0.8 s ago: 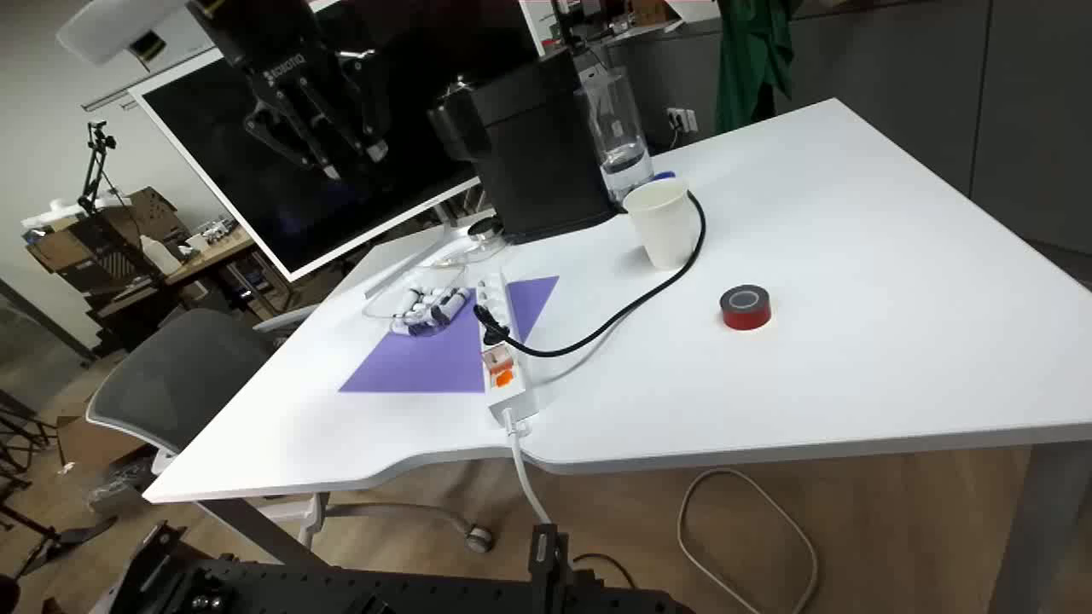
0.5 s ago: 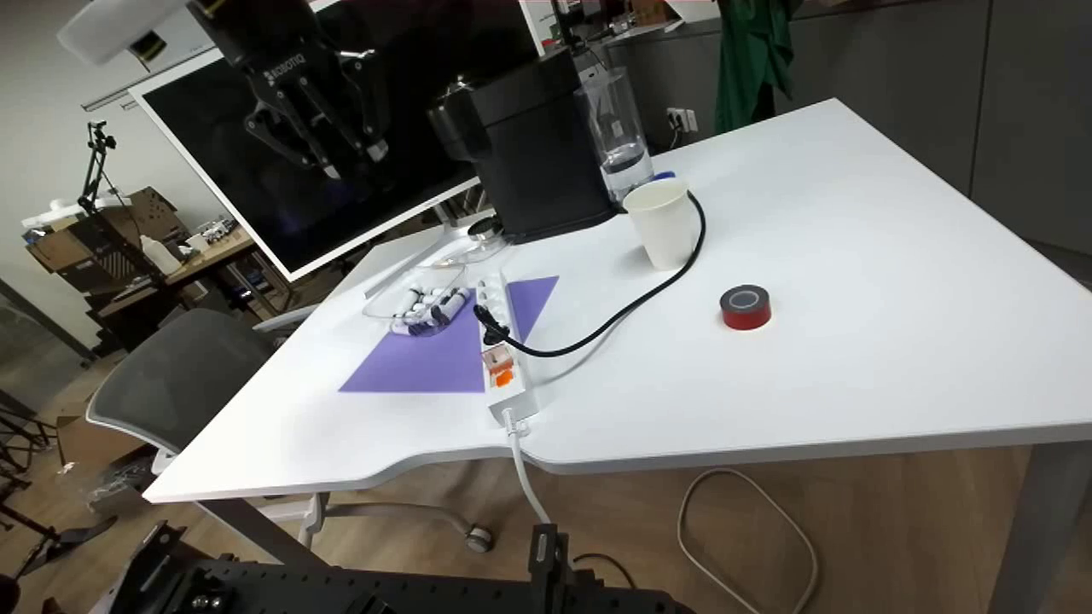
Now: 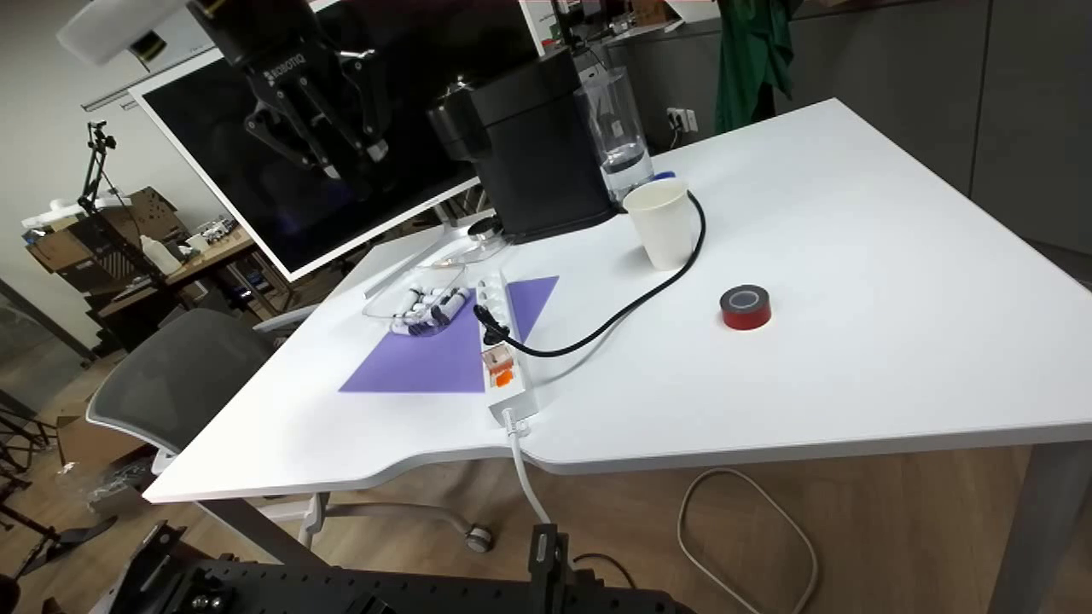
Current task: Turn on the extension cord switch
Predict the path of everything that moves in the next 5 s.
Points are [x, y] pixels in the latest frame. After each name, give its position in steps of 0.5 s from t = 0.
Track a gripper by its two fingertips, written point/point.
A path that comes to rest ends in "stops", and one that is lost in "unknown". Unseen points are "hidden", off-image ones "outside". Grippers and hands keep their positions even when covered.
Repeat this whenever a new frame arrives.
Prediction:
gripper: [392, 182]/[369, 192] [430, 181]/[396, 200] [426, 274]/[426, 275] [431, 311]/[430, 311] [450, 321]/[449, 321] [477, 352]/[477, 352] [485, 362]/[485, 362] [493, 361]/[492, 361] [498, 371]/[498, 371] stops

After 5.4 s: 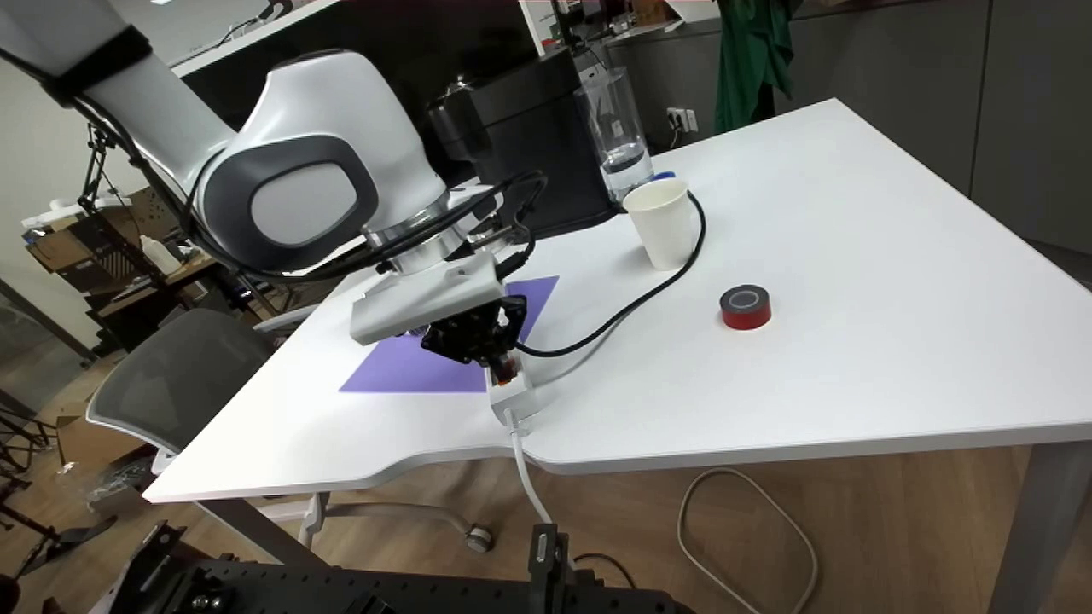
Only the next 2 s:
gripper: [509, 375]/[508, 375] [510, 376]/[509, 376] [506, 376]/[506, 376] [461, 345]/[457, 346] [457, 231]/[411, 256]

